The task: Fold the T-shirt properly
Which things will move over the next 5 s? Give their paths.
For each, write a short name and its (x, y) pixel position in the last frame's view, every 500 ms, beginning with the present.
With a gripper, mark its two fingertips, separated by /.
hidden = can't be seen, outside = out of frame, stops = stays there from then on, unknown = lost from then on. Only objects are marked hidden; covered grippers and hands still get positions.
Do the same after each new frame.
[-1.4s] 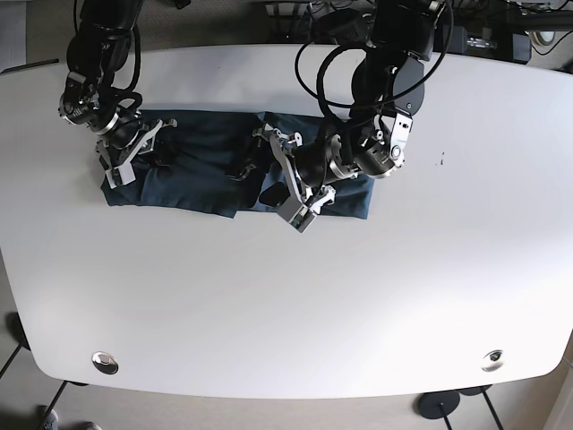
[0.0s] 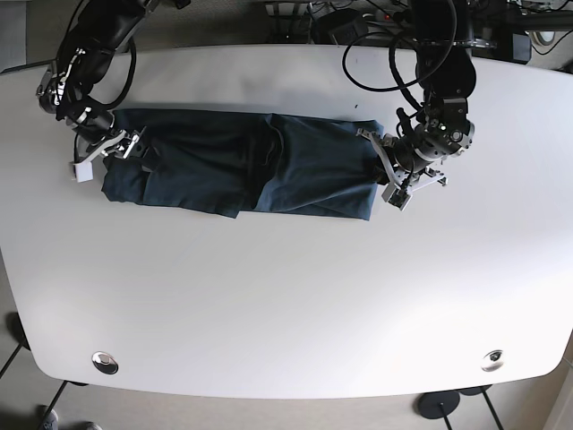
dark blue T-shirt: (240, 164) (255, 169) (270, 174) (282, 177) (286, 176) (286, 176) (286, 176) (288, 181) (304, 201) (354, 201) (404, 201)
robot's left gripper: (382, 188)/(378, 186) (375, 187)/(371, 185) (351, 188)/(347, 186) (348, 187)/(344, 186) (458, 208)/(454, 208) (520, 169)/(516, 169) (399, 187)/(395, 185) (324, 142)/(321, 139) (352, 240)/(349, 238) (362, 302)/(351, 296) (325, 235)/(291, 224)
robot's right gripper: (154, 167)/(131, 159) (133, 168)/(130, 168) (236, 180)/(232, 182) (305, 179)/(279, 195) (355, 171)/(321, 203) (353, 121)/(327, 158) (313, 172)/(284, 199) (238, 241)/(235, 242) (236, 198)/(233, 199) (239, 189)/(237, 191) (216, 199)/(213, 201)

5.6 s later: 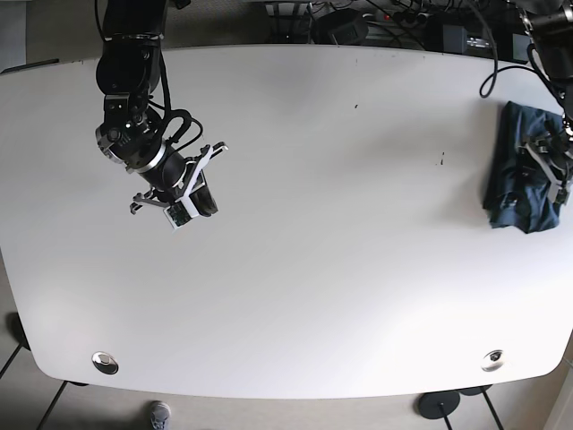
dark blue T-shirt: (530, 168) (568, 151) (568, 151) (568, 151) (568, 151) (568, 151) (568, 151) (568, 151) (568, 151) (568, 151) (568, 165)
black printed T-shirt: hidden hidden hidden (279, 263) (279, 263) (279, 263) (281, 248) (274, 225) (269, 215) (268, 214) (264, 228)
robot's left gripper: (555, 178)/(528, 169) outside (461, 236)/(429, 222) (377, 145)/(344, 129) (394, 149)/(360, 134) (398, 155)/(366, 141) (397, 159)/(364, 145) (392, 162)/(361, 149) (398, 166)/(367, 152) stops
robot's right gripper: (211, 211)/(208, 213) (211, 216)/(208, 218) (191, 200)/(188, 201) (158, 137)/(155, 138) (227, 167)/(189, 188) (294, 252)/(261, 276) (310, 215)/(308, 218) (259, 158)/(222, 190) (330, 183)/(308, 220) (317, 194)/(303, 218) (285, 219)/(283, 221)

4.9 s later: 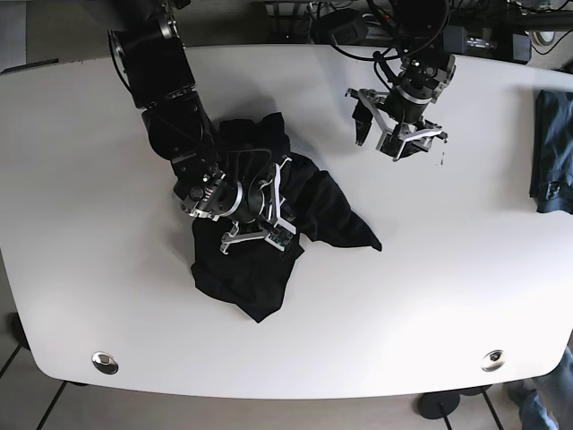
dark blue T-shirt: (568, 151) (569, 221) (569, 291) hidden hidden hidden hidden hidden hidden hidden hidden
black printed T-shirt: (267, 213) (253, 287) (240, 360) (234, 360) (227, 360) (227, 360) (254, 353) (312, 348) (300, 349) (290, 351) (282, 352)
robot's left gripper: (396, 162)/(366, 148) (393, 181)/(360, 169) (384, 184)/(351, 171) (383, 235)/(350, 223) (316, 273)/(290, 258) (285, 287)/(258, 273) (383, 279)/(350, 270) (364, 236)/(334, 223) (359, 250)/(330, 242) (310, 248)/(284, 239) (302, 258)/(300, 257)
robot's right gripper: (287, 220)/(285, 222) (260, 337)/(257, 339) outside outside outside outside outside outside outside stops

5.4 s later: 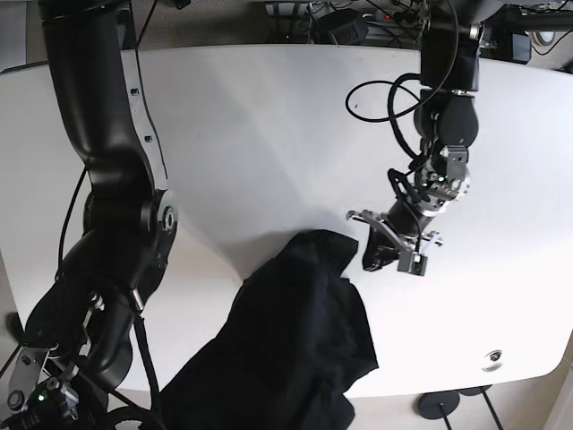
black printed T-shirt: (283, 353) (222, 353) (224, 356) (222, 351) (233, 357) (322, 381) (347, 319) (377, 235) (385, 181) (381, 168) (377, 165)
robot's left gripper: (373, 277)/(371, 276) (442, 321)/(415, 315) (330, 277)/(301, 270) (276, 272)/(250, 263) (302, 284)/(301, 284) (473, 381)/(471, 381) outside (547, 194)/(545, 193) (569, 136)/(567, 136) (565, 130)/(564, 130) outside/(545, 126)
robot's right gripper: outside outside outside outside outside outside (156, 394)/(153, 394) (181, 228)/(178, 228) (171, 192)/(168, 192) (156, 186)/(154, 185) (156, 186)/(154, 185)

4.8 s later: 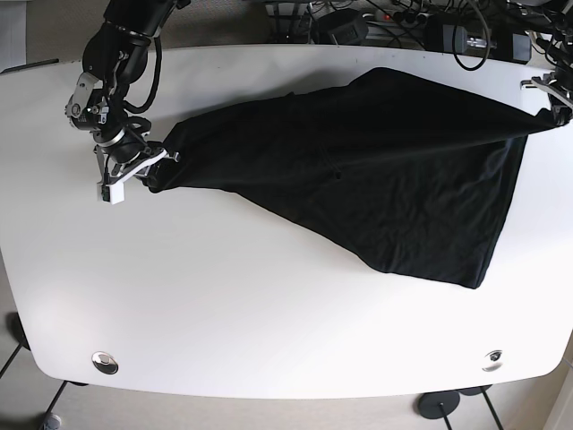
black printed T-shirt: (378, 165) (375, 165) (374, 165) (369, 165) (349, 186) (324, 290) (310, 362) (309, 263) (330, 195) (334, 189) (339, 184)
robot's left gripper: (566, 129)/(563, 129) outside/(548, 177) (512, 248)/(488, 249) (481, 247)/(458, 249) (476, 262)/(475, 261) (511, 385)/(509, 385) outside (523, 238)/(521, 238) (537, 151)/(534, 151) outside/(550, 173) (565, 134)/(545, 133)
robot's right gripper: (156, 186)/(154, 185) (157, 189)/(154, 189) (156, 190)/(154, 190) (159, 194)/(157, 193) (145, 208)/(143, 208) (91, 352)/(88, 351) outside (143, 206)/(141, 206) (165, 138)/(161, 138) (180, 162)/(146, 164) (180, 176)/(149, 174)

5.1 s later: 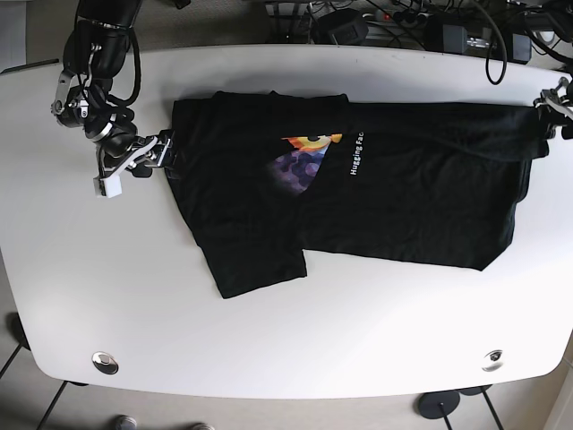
black printed T-shirt: (340, 183) (340, 183) (340, 183) (340, 183) (338, 193) (320, 273) (296, 341) (306, 263) (311, 211) (315, 194) (321, 190)
robot's left gripper: (568, 147)/(549, 147) outside/(569, 201) (551, 230)/(529, 232) (509, 232)/(484, 236) (485, 225)/(484, 225) (485, 358)/(483, 358) outside (501, 265)/(500, 265) (504, 165)/(503, 165) (546, 165)/(523, 164) (497, 172)/(475, 169)
robot's right gripper: (180, 179)/(149, 176) (190, 195)/(163, 188) (197, 180)/(195, 180) (196, 181)/(194, 181) (194, 186)/(192, 186) (143, 312)/(141, 312) outside (135, 233)/(133, 233) (154, 139)/(152, 139) (171, 97)/(139, 111) (206, 94)/(187, 104)

